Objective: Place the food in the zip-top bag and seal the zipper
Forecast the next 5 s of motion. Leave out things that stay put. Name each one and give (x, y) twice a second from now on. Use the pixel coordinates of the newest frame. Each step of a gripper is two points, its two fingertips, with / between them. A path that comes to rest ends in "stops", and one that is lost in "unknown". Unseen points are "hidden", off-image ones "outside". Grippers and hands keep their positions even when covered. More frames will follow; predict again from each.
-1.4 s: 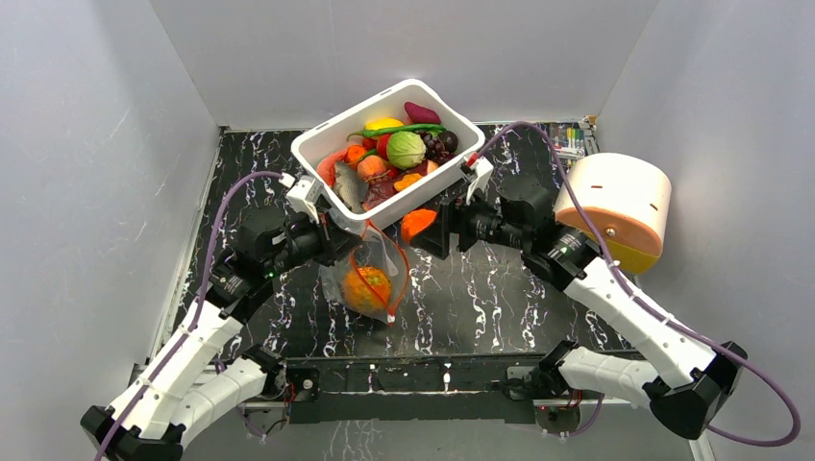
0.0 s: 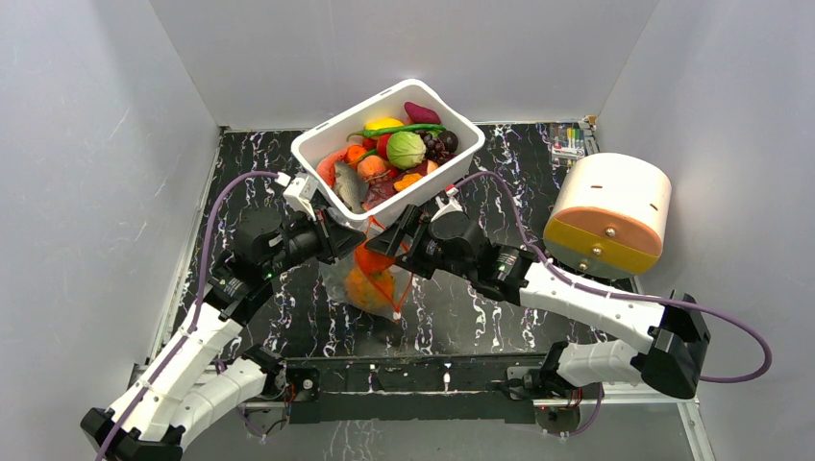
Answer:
red-orange food piece: (373, 257) (362, 254) (355, 251) (354, 248) (353, 246) (353, 246) (353, 246) (355, 248) (354, 249) stops
robot's left gripper: (365, 235)/(365, 235) (365, 235)/(365, 235) (365, 236)/(365, 236) (364, 241)/(364, 241) (365, 248)/(365, 248) (367, 252)/(367, 252) (366, 253)/(366, 253) (370, 252)/(370, 252) (365, 250)/(365, 250) (356, 241)/(356, 241) (356, 233)/(356, 233)
robot's right gripper: (368, 246)/(393, 260) (387, 248)/(406, 248) (402, 247)/(415, 242) (422, 175)/(438, 170) (433, 145)/(449, 137) (434, 142)/(451, 132) (431, 160)/(448, 149) (437, 150)/(439, 148) (440, 131)/(442, 130) (448, 118)/(449, 118) (456, 121)/(456, 121)

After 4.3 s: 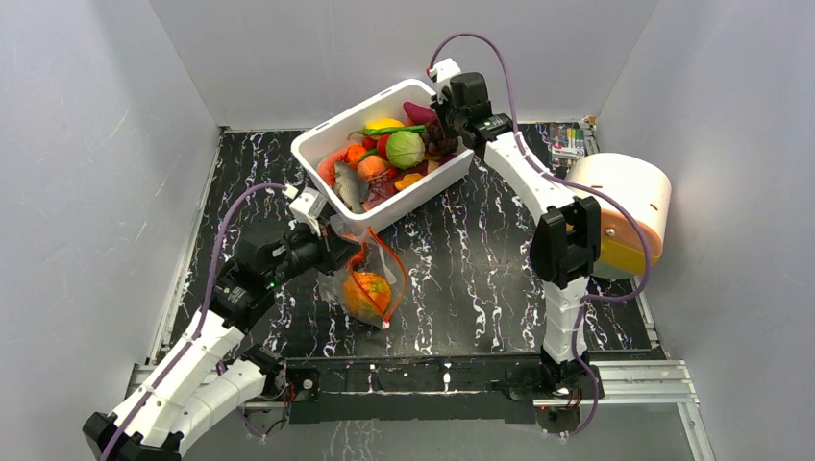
clear zip-top bag with red zipper: (368, 275) (362, 269) (361, 266) (360, 263) (360, 266) (360, 267) (360, 268) (359, 270) (359, 268) (364, 263) (371, 259)
round bumpy yellow-orange fruit: (367, 294) (366, 288) (365, 285) (365, 283) (362, 285) (362, 287) (363, 289) (361, 290) (361, 287) (366, 282) (377, 279)
dark purple grape bunch: (439, 139) (447, 143) (445, 148) (441, 152) (441, 152) (441, 152) (439, 152) (439, 151) (444, 146) (447, 152) (442, 174)
robot's left gripper: (360, 245)/(360, 245) (356, 238)/(356, 238) (357, 229)/(357, 229) (360, 228)/(360, 228) (357, 234)/(357, 234) (358, 236)/(358, 236) (357, 236)/(357, 236) (355, 237)/(355, 237) (357, 235)/(357, 235) (362, 224)/(362, 224) (363, 219)/(363, 219)
robot's right gripper: (444, 120)/(445, 120) (455, 123)/(456, 123) (455, 130)/(455, 130) (448, 151)/(473, 148) (444, 125)/(473, 129) (443, 133)/(470, 137) (447, 132)/(454, 133) (447, 129)/(448, 129) (449, 107)/(450, 106) (444, 118)/(445, 118) (421, 158)/(422, 158)

